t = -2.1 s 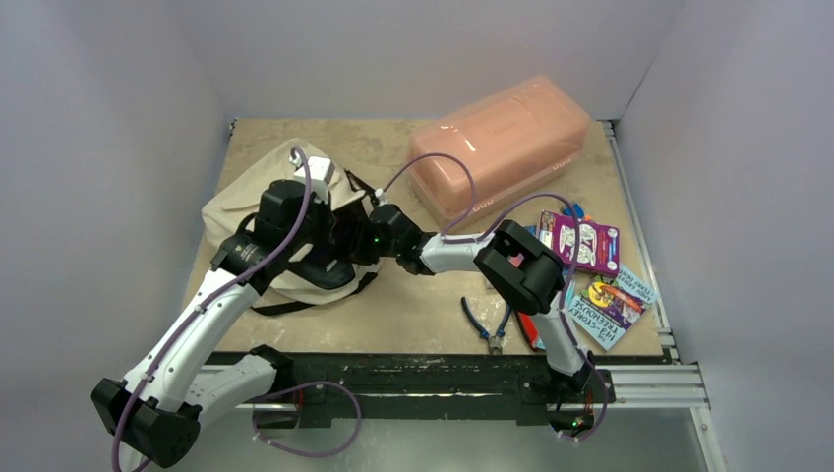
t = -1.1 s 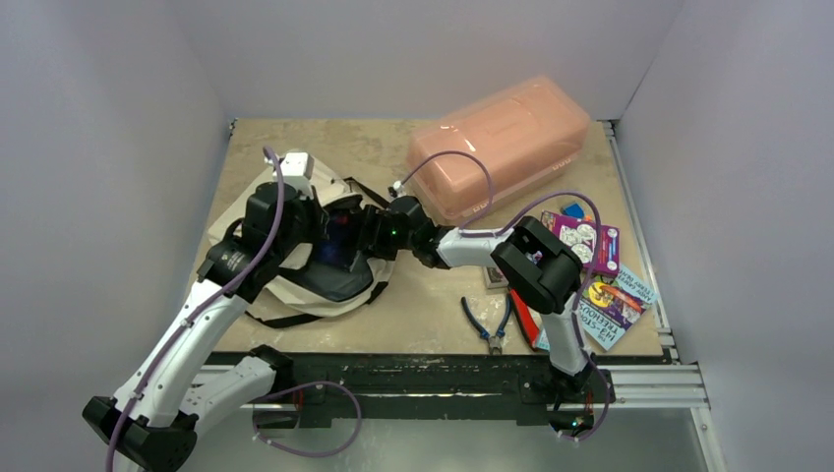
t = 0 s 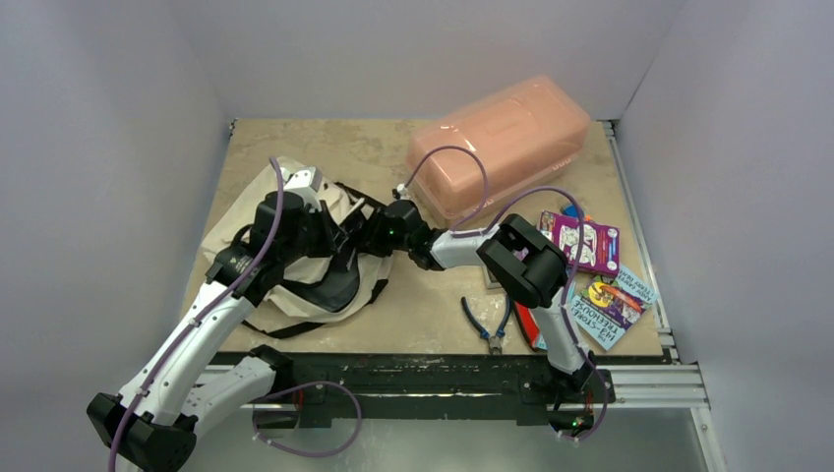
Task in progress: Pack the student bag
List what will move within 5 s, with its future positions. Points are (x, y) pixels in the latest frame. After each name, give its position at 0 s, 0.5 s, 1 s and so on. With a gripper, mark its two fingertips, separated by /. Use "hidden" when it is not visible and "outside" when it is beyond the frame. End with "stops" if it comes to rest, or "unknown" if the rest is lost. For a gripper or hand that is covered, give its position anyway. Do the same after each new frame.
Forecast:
beige backpack: (296, 245) (296, 263) (297, 275) (299, 272) (309, 270) (318, 270) (323, 270) (328, 272) stops
dark navy book: hidden hidden hidden (339, 219) (336, 235) (334, 244) (335, 250) (334, 254) hidden hidden hidden
robot's left gripper: (346, 234)/(346, 234) (350, 232)/(350, 232) (339, 226)/(339, 226) (315, 203)/(315, 203) (333, 203)/(333, 203) (332, 209)/(332, 209) (304, 211)/(304, 211) (319, 222)/(319, 222) (338, 235)/(338, 235) (343, 242)/(343, 242) (351, 248)/(351, 248)
robot's right gripper: (347, 242)/(354, 245) (329, 232)/(336, 238) (334, 244)/(334, 244) (348, 220)/(348, 221) (327, 223)/(328, 224) (322, 235)/(325, 237) (336, 261)/(359, 261) (360, 259)/(381, 247) (414, 219)/(443, 209) (527, 193)/(562, 209) (590, 236)/(603, 269)

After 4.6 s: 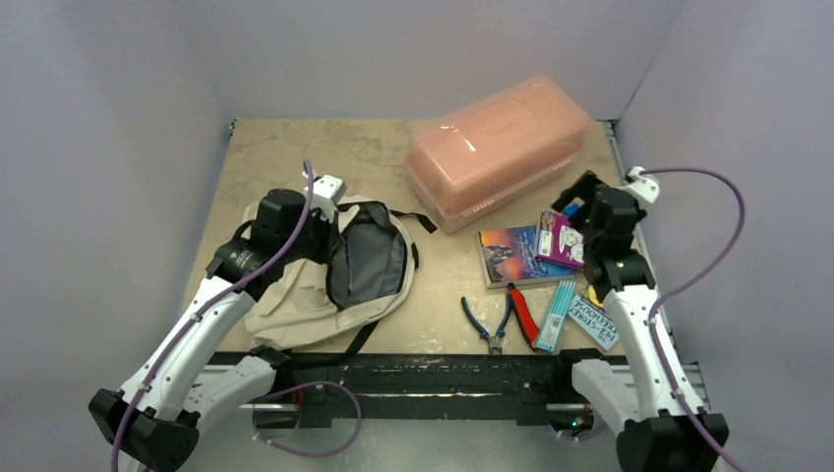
purple book: (579, 244) (579, 244) (579, 244) (578, 240) (599, 215) (551, 124) (444, 149) (401, 195) (379, 194) (359, 169) (355, 139)
robot's left gripper: (344, 242)/(344, 242) (354, 250)/(354, 250) (356, 251)/(356, 251) (357, 252)/(357, 252) (358, 251)/(358, 251) (361, 251)/(365, 252) (328, 213)/(362, 220) (355, 196)/(379, 198) (366, 201)/(369, 201) (337, 157)/(339, 155) (338, 165)/(347, 153)
robot's right gripper: (564, 191)/(596, 214) (587, 240)/(596, 274) (584, 241)/(586, 271) (587, 240)/(584, 265) (601, 224)/(601, 230) (575, 113)/(582, 116) (448, 135)/(449, 134) (410, 189)/(408, 188) (397, 182)/(392, 182) (389, 176)/(375, 188) (377, 165)/(375, 168)

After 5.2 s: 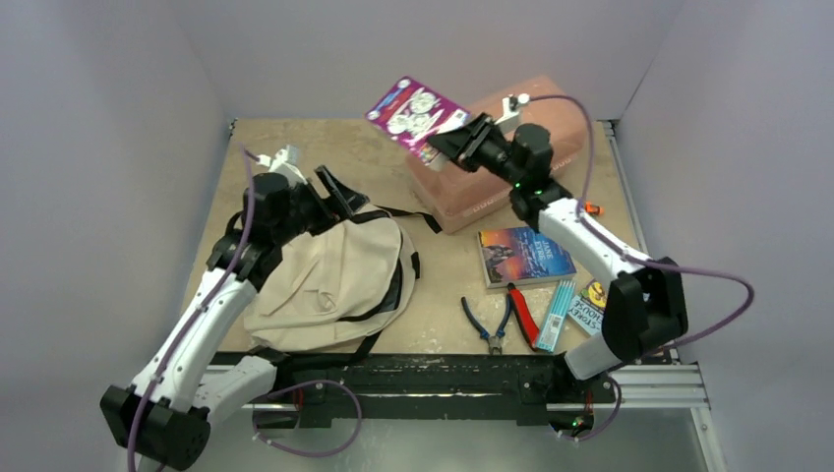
purple book: (418, 123) (540, 84) (511, 128) (456, 168) (400, 207) (344, 244) hidden hidden hidden hidden hidden
robot's left gripper: (343, 211)/(365, 197) (380, 262)/(413, 269) (373, 254)/(373, 255) (336, 237)/(336, 237) (330, 233)/(330, 233) (332, 232)/(332, 232) (329, 232)/(329, 232) (329, 234)/(329, 234) (337, 240)/(337, 240) (350, 247)/(350, 247) (348, 245)/(370, 251)
robot's right gripper: (426, 139)/(429, 142) (528, 119)/(536, 120) (512, 155)/(520, 154) (432, 202)/(436, 202) (394, 247)/(398, 250) (344, 254)/(347, 257) (314, 261)/(322, 265) (323, 266)/(348, 269) (384, 227)/(418, 213) (578, 182)/(612, 206) (568, 247)/(585, 272)

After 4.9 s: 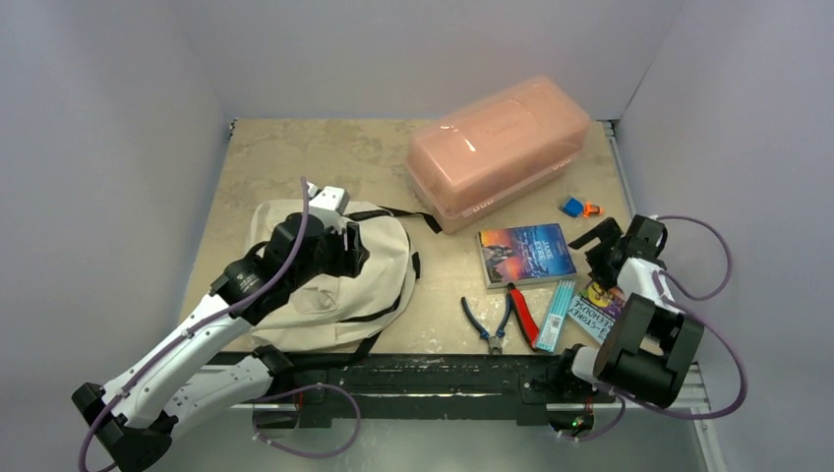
blue Jane Eyre book: (526, 256) (523, 255) (516, 253) (510, 252) (507, 252) (506, 251) (506, 250) (506, 249) (511, 247) (538, 225) (545, 171)
robot's left gripper: (347, 246)/(367, 251) (431, 237)/(452, 258) (528, 255)/(535, 285) (530, 252)/(537, 283) (532, 251)/(537, 271) (539, 255)/(539, 255) (539, 245)/(539, 246) (540, 246)/(540, 246) (535, 246)/(542, 267) (494, 221)/(510, 246) (394, 186)/(420, 203)
robot's right gripper: (572, 245)/(589, 272) (560, 248)/(570, 263) (554, 243)/(560, 254) (549, 242)/(553, 251) (549, 243)/(552, 251) (554, 235)/(560, 247) (550, 227)/(562, 254) (535, 230)/(543, 256) (530, 235)/(534, 249) (554, 231)/(555, 234) (584, 130)/(588, 132)

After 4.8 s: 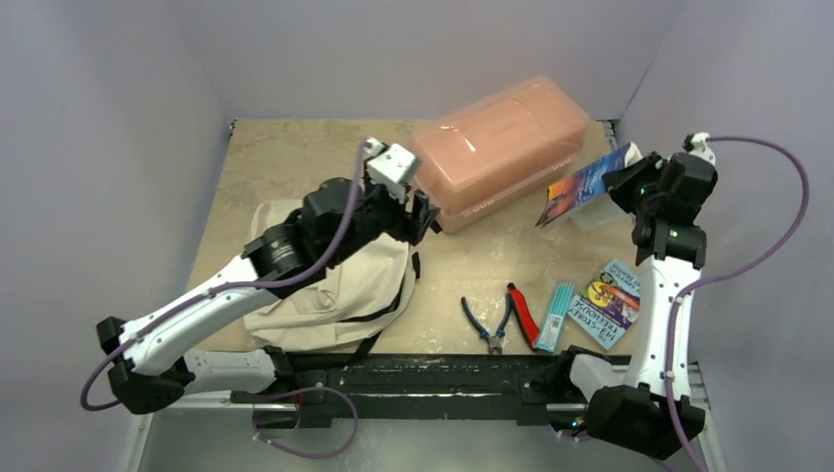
blue Jane Eyre book: (588, 186) (459, 138) (413, 187) (396, 222) (395, 245) (395, 268) (394, 291) (391, 290) (426, 267) (467, 246) (492, 254)
robot's left gripper: (415, 190)/(440, 208) (338, 178)/(370, 189) (329, 185)/(357, 191) (374, 213)/(386, 225) (376, 237)/(379, 241) (381, 279)/(384, 285) (384, 286)/(386, 292) (383, 282)/(385, 288) (326, 222)/(348, 224) (379, 248)/(404, 254) (396, 243)/(416, 250)
robot's right gripper: (605, 174)/(608, 177) (488, 117)/(490, 117) (431, 175)/(430, 174) (419, 194)/(418, 192) (416, 198)/(418, 182) (400, 225)/(407, 190) (397, 276)/(385, 242) (396, 280)/(393, 271) (431, 255)/(436, 250) (472, 236)/(479, 233) (493, 242)/(501, 240)

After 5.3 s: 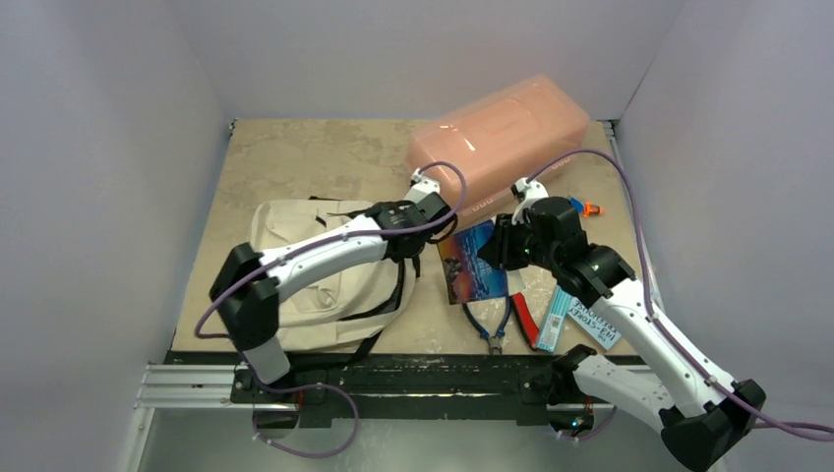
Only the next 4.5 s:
blue Jane Eyre book: (477, 262) (414, 253) (381, 238) (360, 235) (339, 246) (341, 258) hidden hidden hidden hidden
robot's left gripper: (394, 237)/(394, 237) (352, 216)/(352, 216) (348, 217)/(348, 217) (344, 216)/(344, 216) (348, 217)/(348, 217) (345, 217)/(345, 217) (345, 217)/(345, 217) (340, 216)/(340, 216) (343, 221)/(343, 221) (361, 232)/(361, 232)
robot's right gripper: (479, 250)/(486, 249) (421, 238)/(426, 241) (385, 220)/(391, 224) (361, 219)/(366, 224) (327, 230)/(335, 237) (342, 256)/(360, 264) (328, 244)/(331, 248) (323, 251)/(336, 258) (377, 218)/(407, 213) (595, 206)/(621, 237)

